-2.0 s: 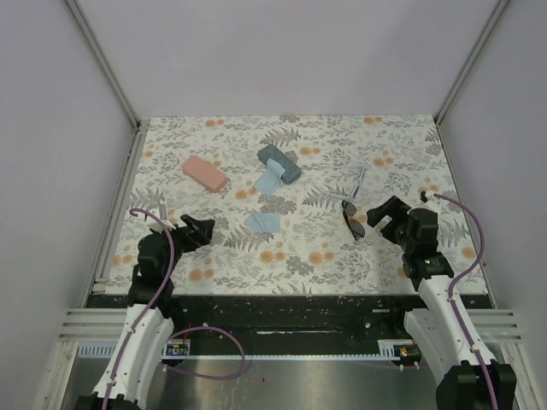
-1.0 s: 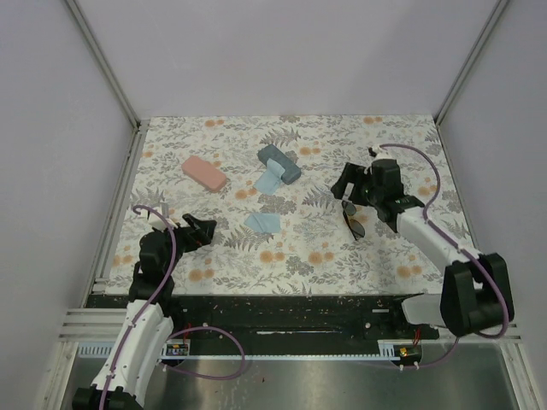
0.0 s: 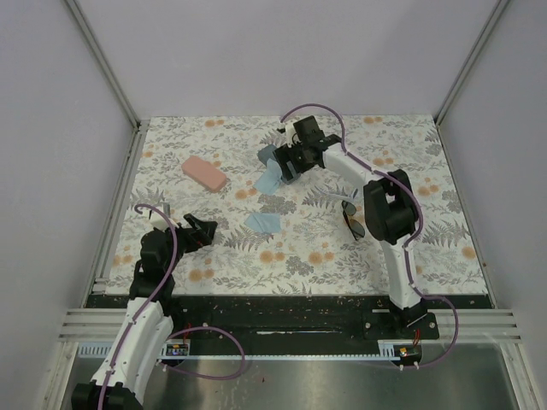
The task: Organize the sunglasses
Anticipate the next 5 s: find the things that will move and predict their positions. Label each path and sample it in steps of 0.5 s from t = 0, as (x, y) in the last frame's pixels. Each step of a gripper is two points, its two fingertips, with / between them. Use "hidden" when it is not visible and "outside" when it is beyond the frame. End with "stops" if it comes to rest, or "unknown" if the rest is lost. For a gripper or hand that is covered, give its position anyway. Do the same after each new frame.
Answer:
grey-blue glasses case with green lining: (279, 164) (279, 164) (284, 166) (305, 179) (306, 228) (308, 233) (309, 235) (309, 235) (308, 235) (307, 237) (294, 220)
robot's left gripper: (194, 229)/(215, 222) (194, 229)/(215, 222) (194, 229)/(215, 222) (194, 227)/(214, 221) (218, 231)/(239, 226) (256, 232)/(282, 225) (286, 230)/(314, 221) (289, 238)/(315, 227) (296, 237)/(316, 228) (297, 236)/(315, 229) (288, 221)/(304, 213)
robot's right gripper: (284, 177)/(304, 165) (284, 182)/(300, 170) (292, 181)/(307, 170) (311, 191)/(331, 181) (303, 253)/(329, 246) (320, 233)/(348, 235) (354, 231)/(382, 243) (358, 231)/(385, 244) (358, 231)/(385, 244) (350, 234)/(378, 244) (316, 238)/(337, 242)

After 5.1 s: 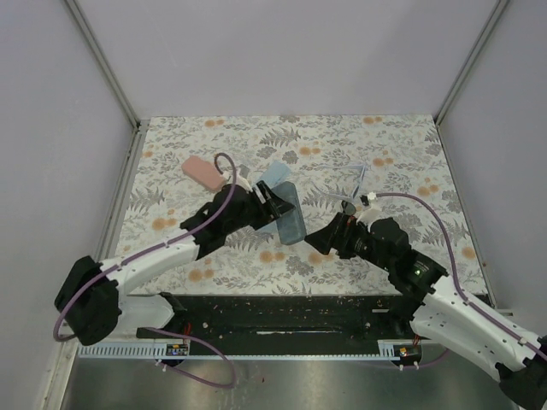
grey-blue glasses case with green lining: (289, 214) (280, 205) (284, 205) (284, 205) (284, 206) (283, 209) (282, 217) (281, 232) (242, 219) (234, 223) (229, 229)
robot's left gripper: (280, 215)/(294, 207) (273, 206)/(280, 200) (281, 204)/(283, 198) (281, 203)/(282, 198) (281, 204)/(282, 199) (276, 206)/(281, 201) (271, 216)/(287, 213) (268, 228)/(287, 226) (218, 206)/(241, 205) (209, 213)/(231, 217) (218, 217)/(248, 214)
robot's right gripper: (306, 237)/(324, 240) (285, 225)/(288, 225) (290, 226)/(285, 222) (287, 222)/(284, 220) (284, 220)/(281, 219) (283, 220)/(287, 222) (289, 229)/(302, 234) (296, 229)/(317, 234) (312, 227)/(336, 232) (315, 228)/(339, 234) (317, 232)/(340, 237)

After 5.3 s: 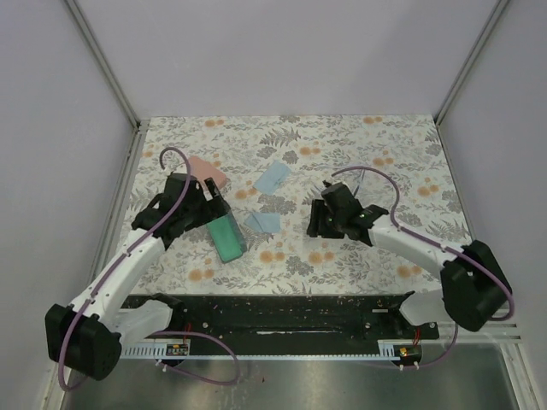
grey-blue glasses case with green lining: (226, 233) (226, 233) (226, 233) (226, 233) (229, 226) (237, 209) (232, 197) (229, 191) stops
light blue cleaning cloth: (263, 223) (263, 223) (263, 223) (273, 223) (286, 228) stops
robot's left gripper: (205, 218)/(228, 207) (206, 229)/(223, 219) (208, 225)/(222, 216) (219, 225)/(228, 219) (242, 221)/(242, 221) (251, 205)/(251, 205) (240, 190)/(251, 188) (236, 169)/(257, 166) (224, 217)/(243, 213) (228, 217)/(244, 214) (239, 208)/(254, 207)
robot's right gripper: (307, 232)/(322, 233) (280, 221)/(291, 220) (275, 219)/(280, 218) (293, 224)/(293, 224) (322, 239)/(322, 239) (328, 243)/(333, 243) (339, 225)/(359, 228) (350, 187)/(367, 194) (319, 202)/(332, 203) (307, 221)/(316, 221) (306, 228)/(310, 227)

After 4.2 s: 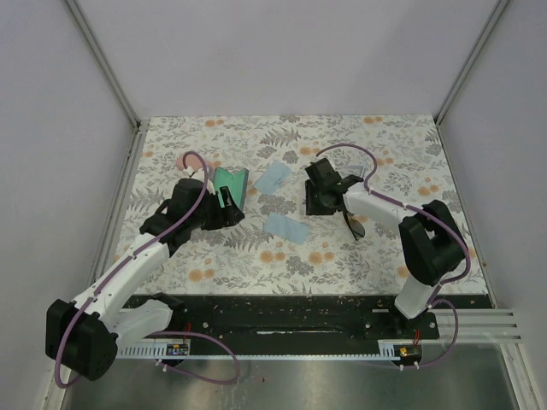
robot's left gripper: (225, 218)/(243, 215) (233, 212)/(248, 210) (247, 206)/(261, 205) (269, 206)/(280, 207) (270, 211)/(279, 212) (276, 212)/(277, 212) (276, 212)/(276, 212) (273, 207)/(273, 208) (270, 213)/(278, 214) (277, 216)/(280, 216) (284, 214)/(284, 214)
robot's right gripper: (308, 213)/(317, 213) (306, 226)/(313, 226) (309, 227)/(309, 227) stops

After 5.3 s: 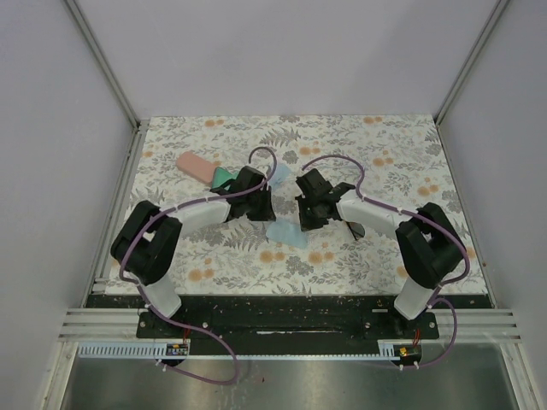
grey-blue glasses case with green lining: (229, 191) (229, 191) (229, 191) (226, 191) (225, 191) (228, 192) (235, 193) (241, 193) (244, 194) (246, 194) (261, 212)
light blue cleaning cloth: (273, 177) (273, 177) hidden (273, 177) (273, 177) (273, 177) (274, 177) hidden hidden hidden (279, 194)
light blue cleaning cloth: (287, 233) (265, 221) (235, 206) (226, 201) (229, 197) (231, 195) (236, 195) (241, 196) (246, 197) (249, 197) (264, 216)
robot's left gripper: (275, 218)/(275, 218) (256, 203)/(256, 203) (224, 192)/(224, 192) (221, 186)/(221, 186) (228, 176)/(228, 176) (237, 176)/(237, 176) (251, 174)/(251, 174) (253, 175)/(254, 175) (250, 156)/(254, 155) (221, 182)/(228, 179) (223, 209)/(232, 204)
robot's right gripper: (303, 229)/(303, 229) (282, 218)/(282, 218) (251, 211)/(251, 211) (233, 205)/(233, 205) (235, 206)/(235, 206) (241, 207)/(241, 207) (248, 212)/(248, 212) (254, 208)/(260, 209) (257, 197)/(265, 197) (260, 203)/(266, 202) (276, 221)/(276, 221)

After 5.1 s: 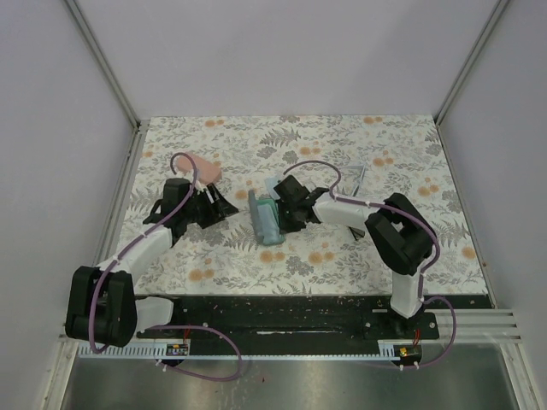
grey-blue glasses case with green lining: (267, 220) (269, 225) (269, 225) (269, 225) (269, 226) (269, 227) (268, 228) (266, 228) (261, 229) (256, 230) (255, 231)
light blue cleaning cloth: (269, 223) (271, 230) (271, 230) (271, 231) (272, 231) (271, 231) (270, 231) (269, 231) (264, 231) stops
white-framed sunglasses: (347, 182) (347, 182) (347, 182) (347, 182) (347, 182) (347, 182) (347, 182) (347, 181) (343, 181) (329, 183) (312, 187)
robot's left gripper: (224, 217)/(237, 210) (243, 225)/(253, 213) (253, 222)/(260, 211) (256, 222)/(262, 213) (256, 224)/(262, 215) (255, 223)/(262, 215) (254, 224)/(262, 217) (254, 224)/(261, 216) (241, 220)/(253, 209) (234, 205)/(245, 201) (268, 209)/(277, 209)
robot's right gripper: (281, 232)/(281, 232) (283, 240)/(283, 240) (283, 240)/(283, 240) (279, 239)/(286, 239) (304, 205)/(326, 208) (345, 184)/(364, 190) (352, 181)/(365, 185) (358, 184)/(360, 185) (354, 172)/(356, 173) (331, 187)/(333, 188) (312, 192)/(314, 193)

